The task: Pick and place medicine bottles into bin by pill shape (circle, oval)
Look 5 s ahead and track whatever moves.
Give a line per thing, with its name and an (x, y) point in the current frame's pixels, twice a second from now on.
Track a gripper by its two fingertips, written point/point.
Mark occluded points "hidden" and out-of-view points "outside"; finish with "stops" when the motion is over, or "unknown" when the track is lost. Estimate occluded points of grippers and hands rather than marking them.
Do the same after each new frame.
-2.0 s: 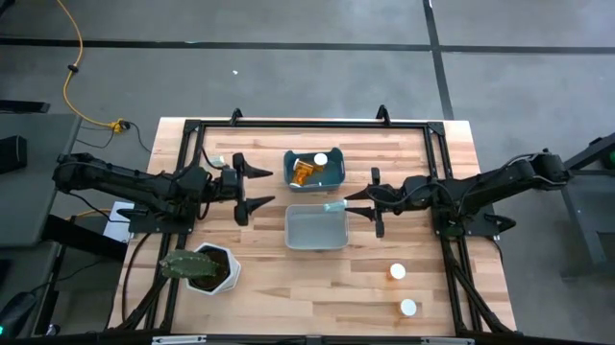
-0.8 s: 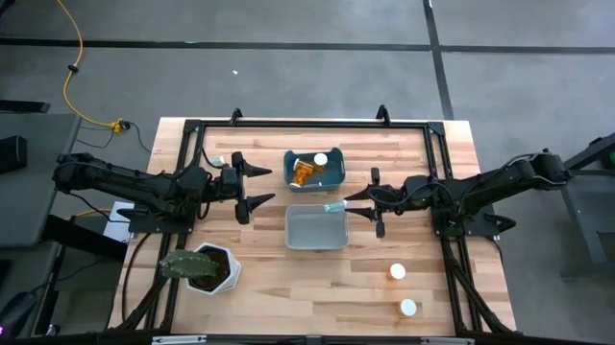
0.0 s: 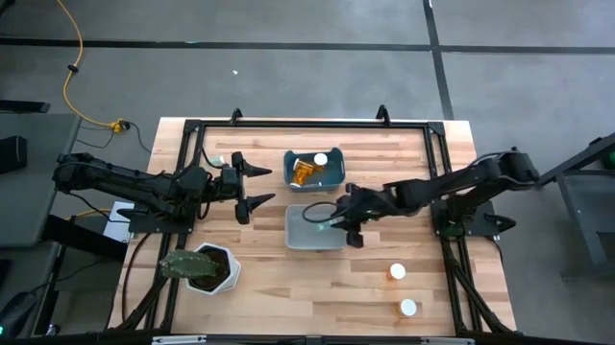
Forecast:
robot's left gripper: (272, 172)/(275, 194) (272, 173)/(275, 195) (272, 173)/(275, 195) (272, 173)/(275, 195) (272, 173)/(275, 195) (273, 174)/(275, 195) (273, 173)/(275, 195) (273, 174)/(275, 195) (270, 168)/(275, 189) (227, 153)/(241, 163) (212, 155)/(225, 166)
robot's right gripper: (331, 225)/(331, 218) (332, 229)/(332, 223) (331, 231)/(332, 225) (340, 237)/(340, 230) (340, 238)/(340, 229) (334, 235)/(333, 221) (340, 212)/(340, 196) (342, 194)/(344, 179) stops

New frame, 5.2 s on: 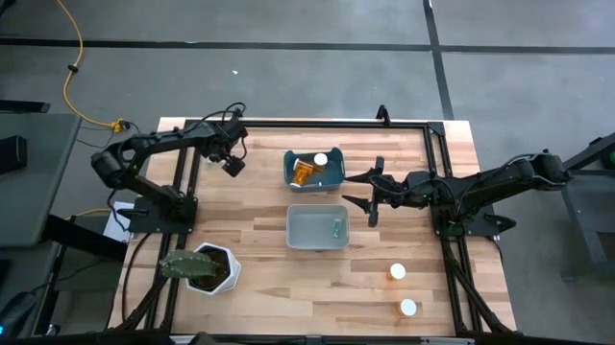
robot's left gripper: (214, 154)/(227, 165) (215, 156)/(225, 168) (220, 162)/(227, 170) (221, 162)/(226, 169) (217, 157)/(220, 167) (215, 159)/(216, 177) (217, 157)/(214, 173) (220, 159)/(217, 172) (220, 160)/(216, 173) (221, 159)/(217, 171) (222, 161)/(219, 169)

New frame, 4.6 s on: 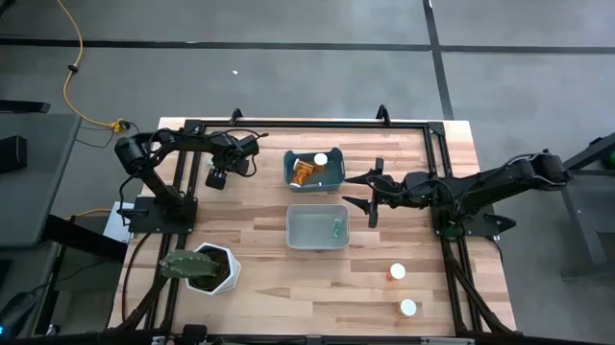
small teal bottle: (214, 162) (217, 158) (219, 155) (221, 151) (253, 167) (285, 182) (288, 188) (290, 194) (294, 200) (300, 207) (305, 213)
robot's left gripper: (221, 160)/(217, 171) (222, 161)/(219, 168) (221, 162)/(219, 167) (230, 153)/(229, 158) (267, 148)/(268, 154) (285, 173)/(285, 180) (281, 180)/(281, 187) (281, 182)/(281, 189) (306, 203)/(306, 210) (306, 211)/(305, 218) (306, 215)/(305, 222)

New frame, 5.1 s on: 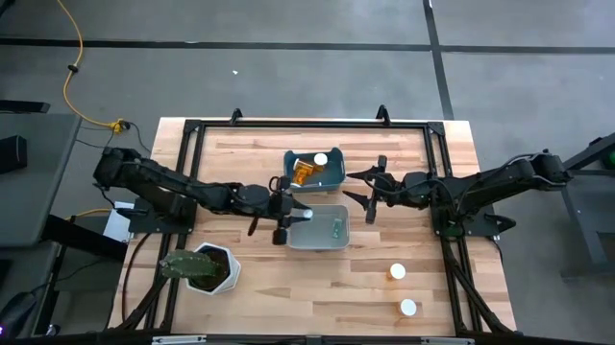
small teal bottle: (307, 215) (307, 220) (308, 225) (309, 226) (311, 225) (309, 228) (306, 231) (309, 228) stops
robot's left gripper: (310, 211)/(309, 218) (313, 221)/(313, 227) (311, 225)/(311, 232) (312, 228)/(311, 235) (314, 219)/(314, 227) (313, 223)/(313, 232) (307, 217)/(307, 229) (322, 198)/(325, 218) (290, 171)/(293, 192) (255, 157)/(260, 176) (250, 148)/(257, 166)
robot's right gripper: (343, 191)/(346, 176) (343, 190)/(346, 176) (343, 193)/(346, 179) (343, 195)/(346, 180) (343, 192)/(347, 178) (344, 192)/(348, 181) (344, 197)/(348, 186) (344, 205)/(345, 193) (348, 197)/(352, 184) (370, 214)/(377, 207) (391, 252)/(402, 243)

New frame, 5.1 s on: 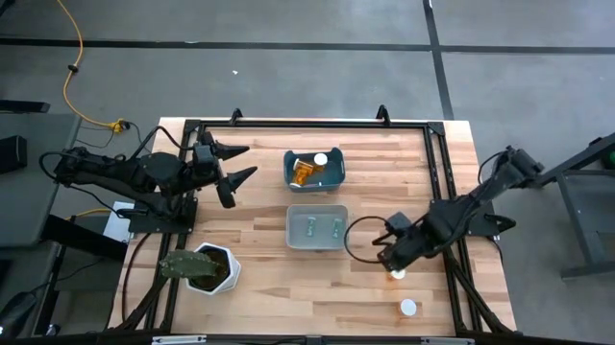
robot's right gripper: (392, 254)/(403, 247) (393, 266)/(406, 260) (391, 268)/(407, 260) (391, 271)/(409, 263) (388, 275)/(407, 267) (387, 275)/(406, 267) (384, 279)/(403, 272) (386, 279)/(404, 272) (386, 279)/(404, 273) (388, 279)/(402, 274) (389, 275)/(400, 271)

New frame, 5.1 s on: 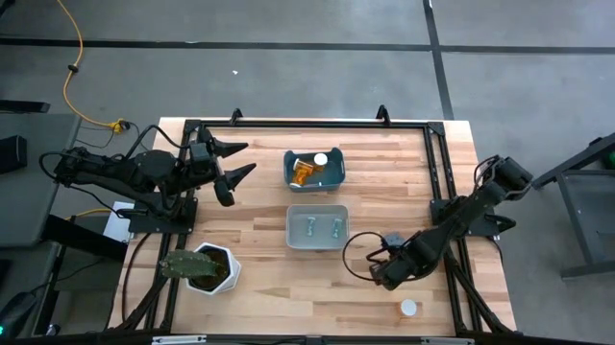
orange pill bottle with white cap: hidden (336, 227) (325, 202) (326, 161) (321, 165) (323, 168) (324, 171) stops
robot's left gripper: (249, 145)/(256, 164) (254, 157)/(256, 175) stops
robot's right gripper: (388, 274)/(399, 270) (337, 236)/(341, 229) (325, 209)/(327, 201) (329, 167)/(336, 160) (328, 175)/(336, 169) (325, 177)/(336, 170) (327, 177)/(338, 165) (348, 213)/(354, 199) (350, 226)/(354, 214) (392, 287)/(404, 274) (405, 311)/(419, 299)

